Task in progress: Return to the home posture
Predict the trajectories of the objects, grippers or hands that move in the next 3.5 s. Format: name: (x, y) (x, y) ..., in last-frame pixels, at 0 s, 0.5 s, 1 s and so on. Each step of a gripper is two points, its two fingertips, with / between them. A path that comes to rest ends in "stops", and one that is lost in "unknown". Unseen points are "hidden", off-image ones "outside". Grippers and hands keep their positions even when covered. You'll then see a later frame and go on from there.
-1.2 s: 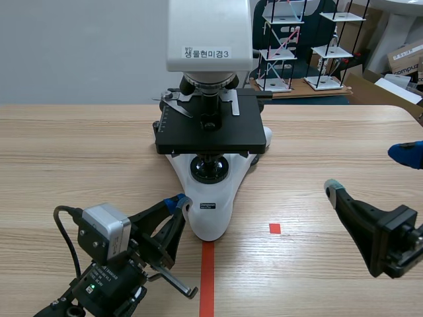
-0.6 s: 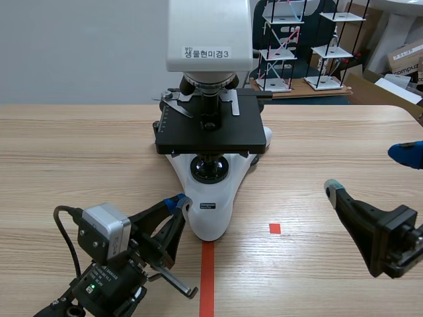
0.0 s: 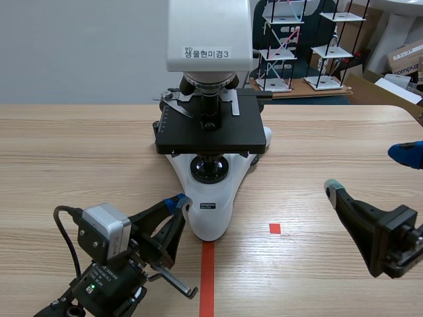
robot's left gripper: (188, 205)/(188, 205) (188, 205)/(188, 205) (127, 198)/(166, 226) (46, 174)/(99, 223) (44, 182)/(96, 231) stops

